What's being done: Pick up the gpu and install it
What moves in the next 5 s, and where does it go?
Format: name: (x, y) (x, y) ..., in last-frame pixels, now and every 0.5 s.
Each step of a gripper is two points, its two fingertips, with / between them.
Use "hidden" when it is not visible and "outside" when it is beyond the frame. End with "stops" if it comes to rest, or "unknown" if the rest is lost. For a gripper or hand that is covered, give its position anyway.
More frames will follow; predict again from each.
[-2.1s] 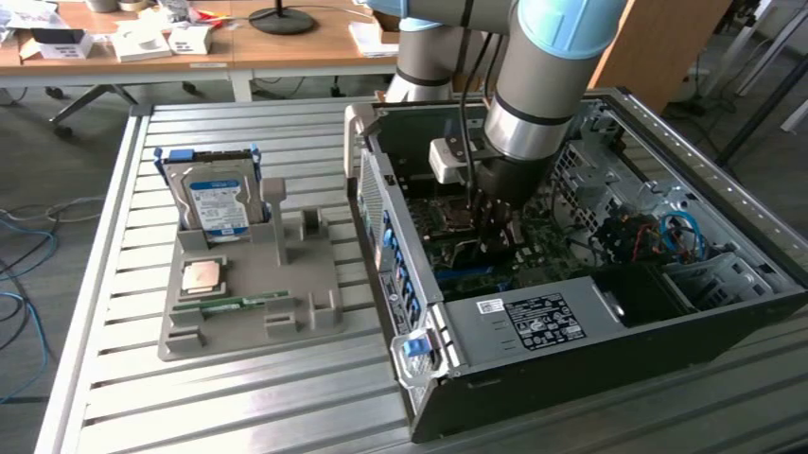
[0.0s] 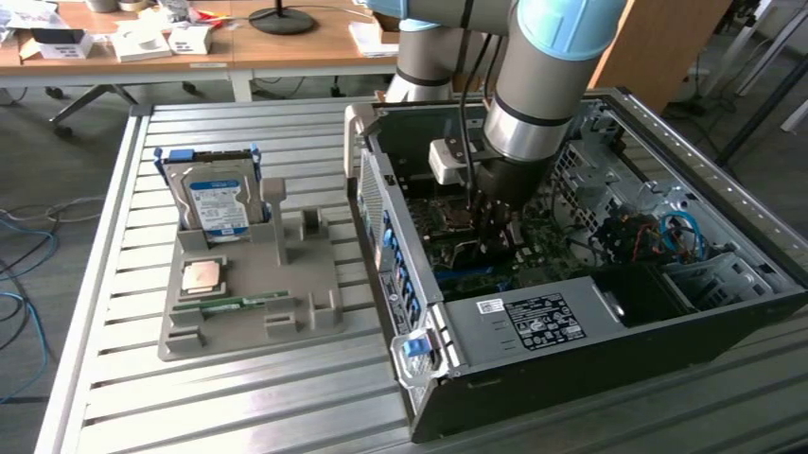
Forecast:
gripper: (475, 245)/(480, 254) (475, 245)/(480, 255) (475, 245)/(480, 254) (475, 244)/(479, 254) (475, 244)/(479, 254) (474, 242)/(480, 256) (474, 239)/(482, 257) (476, 232)/(484, 250) (479, 223)/(488, 241) (482, 213)/(491, 231) (485, 205)/(494, 224)

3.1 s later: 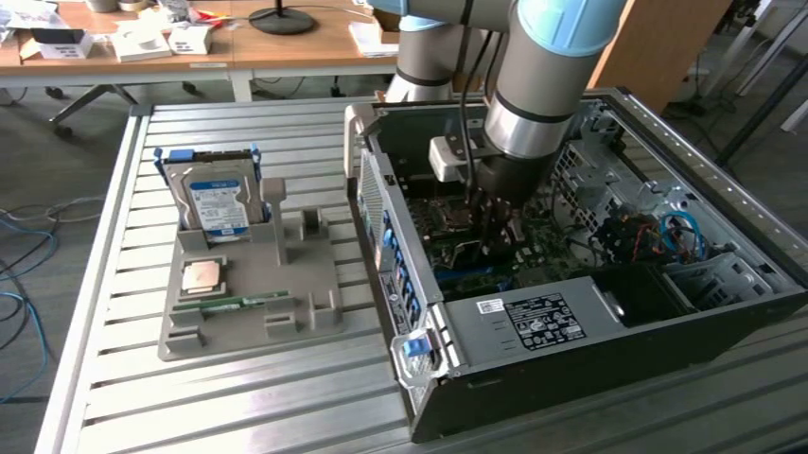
gripper: (474, 238)/(482, 256) (477, 230)/(485, 248) (480, 221)/(488, 239) (483, 212)/(492, 230) (485, 204)/(495, 222) (487, 199)/(496, 217) (488, 195)/(498, 214) stops

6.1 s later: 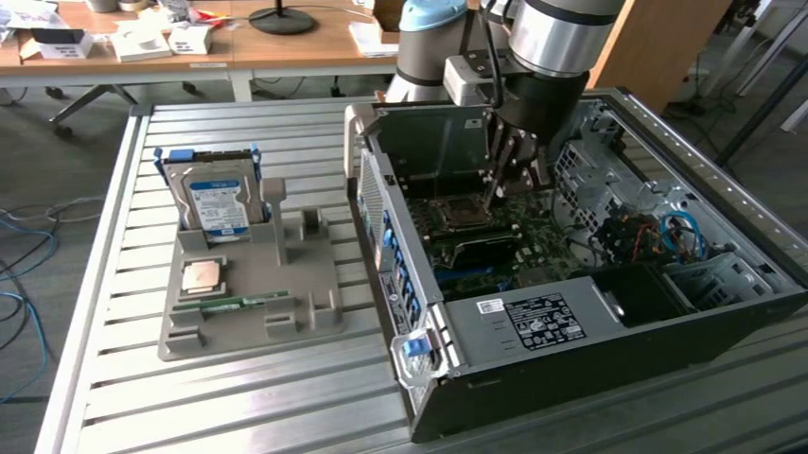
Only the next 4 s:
gripper: (493, 202)/(494, 202) (493, 202)/(494, 202) (493, 202)/(494, 203) (492, 207)/(492, 207) (490, 212)/(490, 213) (489, 216)/(489, 217) (487, 217)/(487, 217) (481, 219)/(481, 219) (479, 224)/(479, 224)

